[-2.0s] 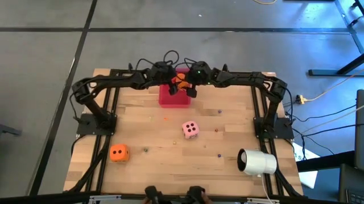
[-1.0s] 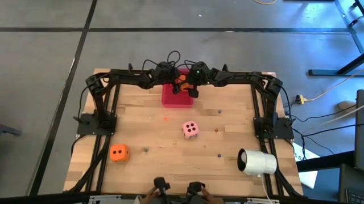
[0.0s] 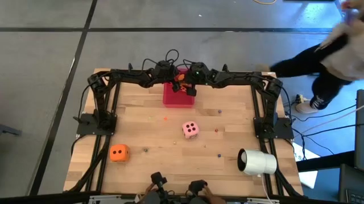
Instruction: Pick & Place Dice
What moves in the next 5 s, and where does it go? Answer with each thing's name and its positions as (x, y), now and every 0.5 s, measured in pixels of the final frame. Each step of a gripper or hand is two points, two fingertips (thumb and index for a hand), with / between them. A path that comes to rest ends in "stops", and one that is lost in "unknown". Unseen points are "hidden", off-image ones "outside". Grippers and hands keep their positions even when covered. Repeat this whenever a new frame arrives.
hand on the left: (158, 189)/(154, 183) (158, 189)/(154, 183) (157, 190)/(153, 183) (157, 193)/(153, 187) (159, 200)/(157, 194) (156, 196)/(157, 188) (154, 194)/(157, 184) (156, 195)/(159, 186) outside outside outside
hand on the right: (201, 193)/(205, 186) (197, 194)/(202, 190) (200, 197)/(204, 192) (200, 199)/(205, 195) outside outside outside outside outside outside outside
robot's left gripper: (177, 71)/(181, 79) (177, 71)/(181, 79) (177, 71)/(181, 79) (176, 69)/(181, 77) (182, 81)/(182, 92) (181, 79)/(181, 89) (179, 69)/(181, 78) (183, 71)/(184, 81) (170, 73)/(172, 84) (155, 81)/(157, 93) (155, 81)/(157, 93)
robot's right gripper: (183, 84)/(186, 71) (183, 85)/(185, 73) (184, 83)/(188, 71) (186, 82)/(189, 70) (188, 99)/(190, 87) (187, 103)/(188, 91) (187, 103)/(188, 91) (187, 103)/(188, 91) (189, 112)/(188, 98) (190, 131)/(187, 119) (190, 136)/(187, 123)

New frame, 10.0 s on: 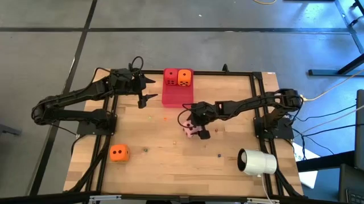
large pink die: (191, 128) (191, 127) (191, 125) (190, 122) (182, 103) (185, 91) (185, 90) stops
robot's left gripper: (155, 81)/(157, 92) (155, 81)/(157, 92) (155, 81)/(157, 92) (154, 82)/(156, 93) (157, 84)/(159, 95) (178, 80)/(179, 91) (182, 78)/(184, 88) (179, 78)/(182, 88) (176, 75)/(180, 84) (170, 73)/(174, 83) (150, 96)/(151, 106)
robot's right gripper: (192, 135)/(189, 121) (195, 135)/(190, 122) (196, 135)/(191, 121) (190, 129)/(186, 115) (180, 111)/(179, 97) (185, 96)/(186, 82) (184, 96)/(185, 82) (185, 95)/(186, 81) (185, 94)/(186, 81) (187, 90)/(188, 77) (185, 91)/(187, 78)

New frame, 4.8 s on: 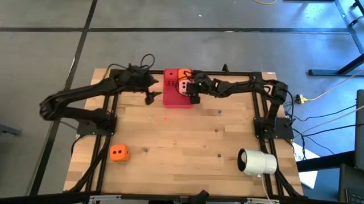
robot's left gripper: (157, 82)/(160, 92) (138, 113)/(135, 123) (133, 127)/(133, 137) (133, 136)/(133, 147) (126, 144)/(126, 156) (127, 148)/(130, 160) (136, 146)/(139, 157) (126, 144)/(131, 155) (117, 145)/(124, 158) (116, 145)/(119, 160) (113, 151)/(123, 162)
robot's right gripper: (186, 91)/(188, 78) (182, 96)/(184, 82) (187, 103)/(188, 89) (188, 105)/(190, 91) (188, 104)/(189, 91) (184, 100)/(185, 86) (181, 94)/(184, 80) stops

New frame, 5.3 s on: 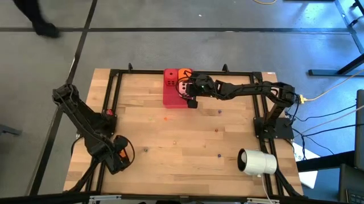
large orange die: (119, 153) (119, 154) (119, 156) (119, 159) (120, 160) (120, 160) (120, 160) (124, 155) (137, 136) (156, 103) (171, 92)
robot's left gripper: (112, 152)/(122, 163) (112, 152)/(123, 163) (110, 152)/(121, 163) (114, 150)/(125, 160) (110, 155)/(124, 162) (111, 154)/(124, 161) (113, 156)/(126, 162) (117, 157)/(128, 164) (135, 133)/(142, 145) (156, 99)/(160, 113) (169, 85)/(171, 98)
robot's right gripper: (181, 96)/(183, 83) (181, 97)/(183, 83) (182, 97)/(183, 83) (182, 97)/(183, 83) (182, 97)/(183, 83) (182, 97)/(183, 83) (182, 97)/(183, 83) (182, 97)/(183, 83) (182, 97)/(183, 83) (181, 100)/(182, 86) (181, 89)/(186, 75)

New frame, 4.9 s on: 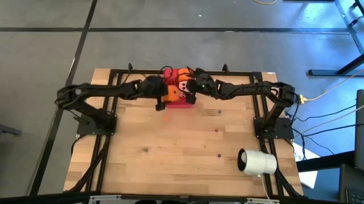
red plastic bin: (178, 88) (179, 88) (179, 88) (179, 88) (176, 89) (172, 89) stops
large pink die: (186, 89) (186, 89) (186, 89) (186, 89) (183, 90) (179, 91) stops
large orange die: (170, 93) (172, 89) (171, 89) (170, 88) (169, 87) (166, 87) stops
robot's left gripper: (169, 87)/(171, 101) (172, 83)/(174, 96) (170, 83)/(172, 96) (170, 81)/(171, 95) (168, 81)/(170, 94) (170, 80)/(172, 93) (165, 75)/(168, 89) (161, 84)/(163, 97) (162, 78)/(164, 91) (161, 87)/(162, 100) (154, 101)/(156, 114)
robot's right gripper: (182, 89)/(186, 76) (175, 86)/(180, 72) (173, 86)/(179, 72) (171, 86)/(178, 73) (167, 86)/(173, 74) (171, 86)/(177, 74) (175, 81)/(182, 70) (175, 90)/(180, 77) (176, 104)/(179, 91) (184, 110)/(185, 97) (197, 115)/(197, 102)

